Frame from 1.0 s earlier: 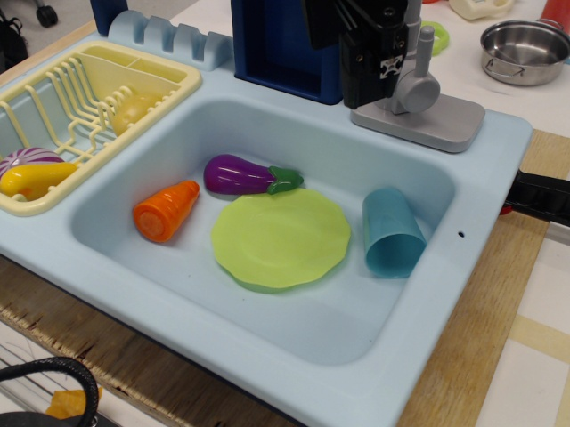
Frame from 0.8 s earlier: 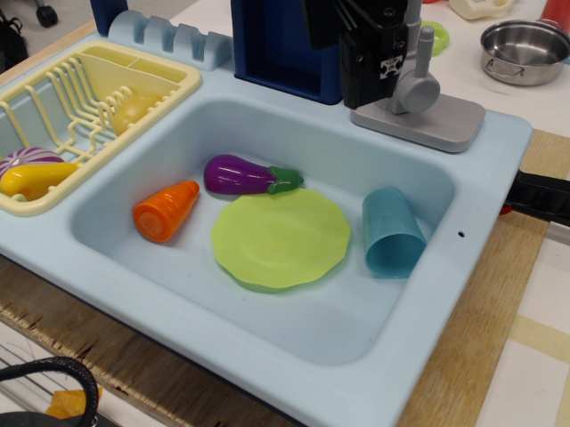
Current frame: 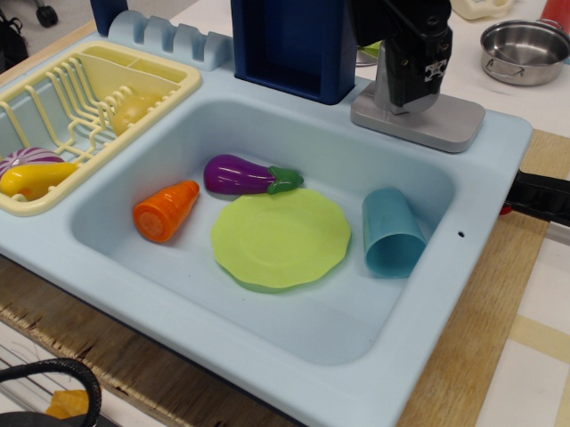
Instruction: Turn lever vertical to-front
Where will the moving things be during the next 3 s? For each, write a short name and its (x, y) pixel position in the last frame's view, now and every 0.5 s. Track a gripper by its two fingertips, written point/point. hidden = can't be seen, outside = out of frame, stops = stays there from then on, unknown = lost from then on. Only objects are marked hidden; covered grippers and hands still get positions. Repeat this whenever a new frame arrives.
grey faucet lever: (419, 78) (419, 78) (419, 78) (415, 81) (409, 85) (407, 95) (406, 97)
black robot gripper: (394, 102)/(402, 105) (405, 95)/(413, 97) (415, 84)/(423, 86) (395, 80)/(403, 83) (369, 93)/(377, 95) (344, 132)/(351, 134) (330, 212)/(339, 214)

